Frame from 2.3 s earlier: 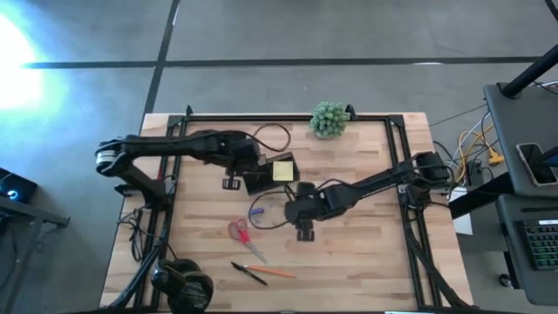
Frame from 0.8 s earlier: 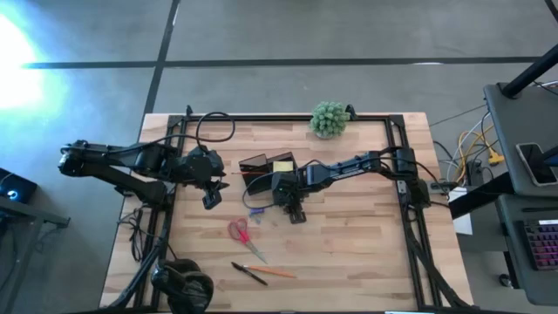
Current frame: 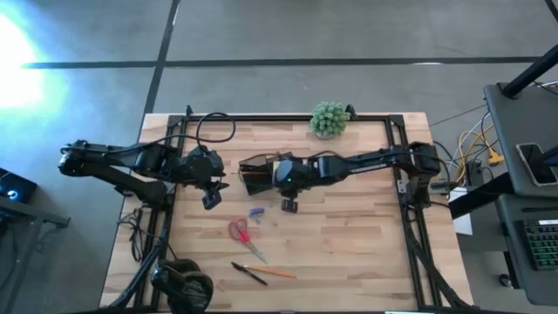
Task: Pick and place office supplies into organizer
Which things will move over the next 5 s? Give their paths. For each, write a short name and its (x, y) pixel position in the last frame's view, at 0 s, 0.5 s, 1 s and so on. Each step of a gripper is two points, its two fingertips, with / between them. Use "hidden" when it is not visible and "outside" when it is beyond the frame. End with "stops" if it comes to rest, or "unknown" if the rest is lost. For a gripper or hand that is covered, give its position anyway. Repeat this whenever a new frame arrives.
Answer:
robot's right gripper: (278, 190)/(278, 188) (262, 184)/(263, 182) (261, 181)/(264, 175) (278, 198)/(275, 190) (284, 204)/(280, 198) (286, 202)/(281, 198) (282, 203)/(277, 199) (282, 202)/(279, 199) (282, 201)/(281, 199) (270, 184)/(270, 182) (269, 178)/(270, 174)

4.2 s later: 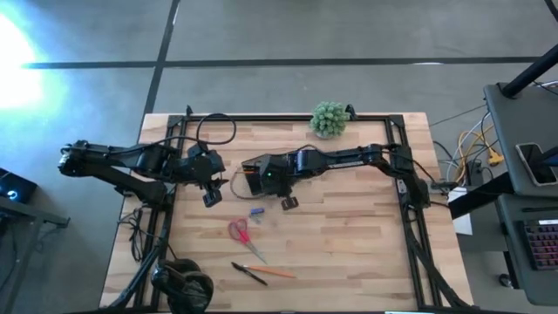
robot's right gripper: (274, 192)/(273, 190) (269, 182)/(269, 179) (269, 181)/(271, 174) (275, 209)/(272, 200) (282, 232)/(278, 225) (277, 228)/(273, 223) (277, 225)/(273, 219) (278, 226)/(275, 221) (277, 227)/(274, 223) (273, 223)/(272, 221) (267, 179)/(268, 177)

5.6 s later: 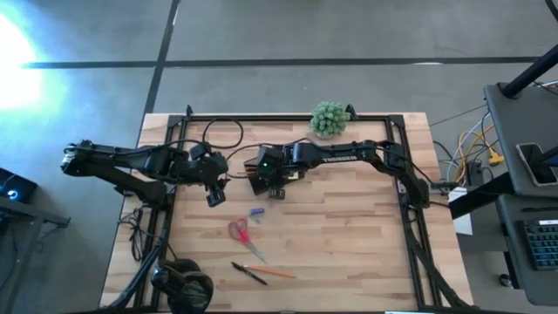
red-handled scissors: (245, 238) (245, 238) (245, 238) (245, 238) (245, 238) (245, 238) (245, 237) (246, 237) hidden (228, 159) (227, 148)
robot's left gripper: (227, 169)/(230, 178) (227, 169)/(230, 178) (227, 169)/(230, 178) (227, 169)/(230, 178) (231, 191)/(234, 200) (236, 227)/(231, 236) (242, 227)/(237, 234) (239, 229)/(237, 233) (230, 222)/(229, 223) (224, 161)/(223, 162) (218, 135)/(217, 136)
robot's right gripper: (269, 181)/(270, 176) (275, 208)/(274, 201) (272, 205)/(271, 197) (271, 200)/(271, 193) (309, 184)/(311, 176) (330, 184)/(333, 177) (334, 188)/(337, 181) (334, 187)/(337, 181) (334, 186)/(337, 180) (332, 182)/(335, 176) (330, 182)/(333, 177)

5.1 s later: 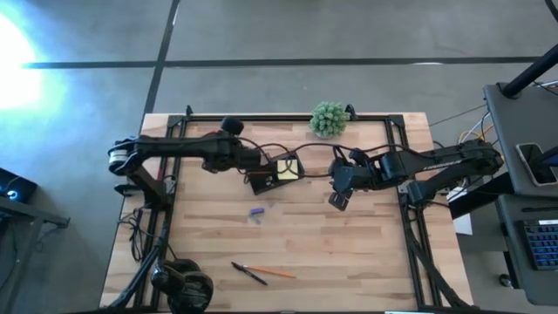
red-handled scissors: (227, 146) (231, 154) (239, 157) (242, 160) (240, 161) (239, 162) (239, 162) (238, 163) (240, 165) (243, 167) (248, 170)
orange pencil with eraser: (255, 173) (255, 173) hidden hidden hidden (259, 176) (259, 176) (259, 176) (261, 177) (263, 179) (265, 180)
robot's left gripper: (221, 135)/(220, 136) (223, 143)/(223, 144) (233, 150)/(230, 153) (248, 154)/(245, 158) (245, 154)/(246, 160) (221, 139)/(225, 142) (220, 146)/(224, 148) (212, 149)/(216, 151) (235, 150)/(239, 151) (227, 145)/(231, 147) (225, 163)/(229, 165)

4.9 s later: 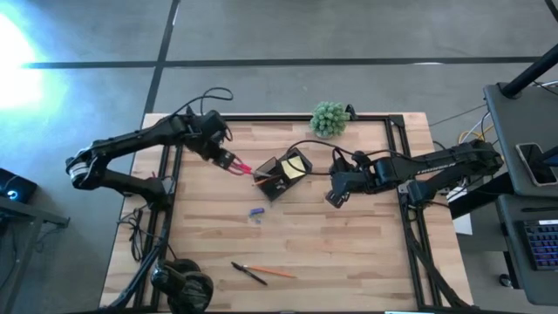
black mesh desk organizer: (282, 174) (282, 174) (282, 174) (282, 174) (282, 174) (280, 169) (279, 166) stops
red-handled scissors: (246, 169) (258, 171) (258, 171) (258, 171) (259, 171) (256, 162) (254, 157) (254, 157) (253, 156) (252, 154) (252, 152)
orange pencil with eraser: (265, 180) (265, 180) (265, 180) (265, 180) hidden hidden (259, 165) (259, 165) (259, 164) (259, 162) (258, 159)
robot's left gripper: (222, 158)/(225, 160) (240, 157)/(243, 159) (228, 168)/(231, 171) (233, 196)/(236, 199) (264, 196)/(267, 199) (257, 177)/(261, 180) (250, 169)/(254, 172) (236, 181)/(239, 185) (231, 190)/(233, 194) (225, 187)/(227, 191) (226, 187)/(228, 192)
robot's right gripper: (332, 179)/(334, 175) (332, 179)/(335, 175) (333, 195)/(335, 191) (327, 208)/(329, 203) (313, 200)/(315, 196) (317, 200)/(319, 196) (310, 194)/(312, 190) (282, 198)/(285, 196) (255, 192)/(257, 190) (248, 194)/(249, 191) (263, 184)/(265, 182)

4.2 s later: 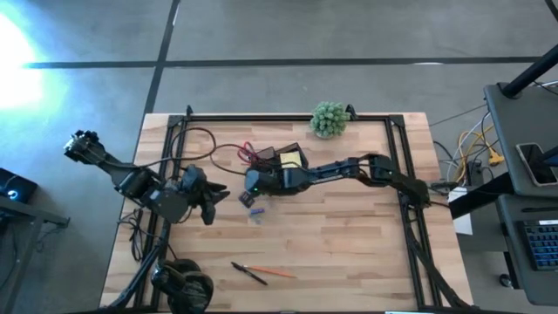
robot's left gripper: (226, 187)/(229, 191) (225, 187)/(227, 191) (226, 187)/(229, 192) (226, 185)/(228, 190) (226, 185)/(229, 190) (226, 184)/(229, 188) (226, 184)/(229, 188) (226, 187)/(228, 192) (230, 199)/(232, 204) (234, 226)/(231, 235) (240, 252)/(235, 259)
robot's right gripper: (247, 183)/(250, 181) (260, 202)/(262, 199) (256, 179)/(259, 177) (281, 172)/(284, 171) (285, 136)/(287, 135) (286, 137)/(289, 136) (285, 152)/(288, 150) (283, 149)/(285, 147) (287, 195)/(287, 190) (296, 224)/(300, 212) (322, 249)/(330, 240)

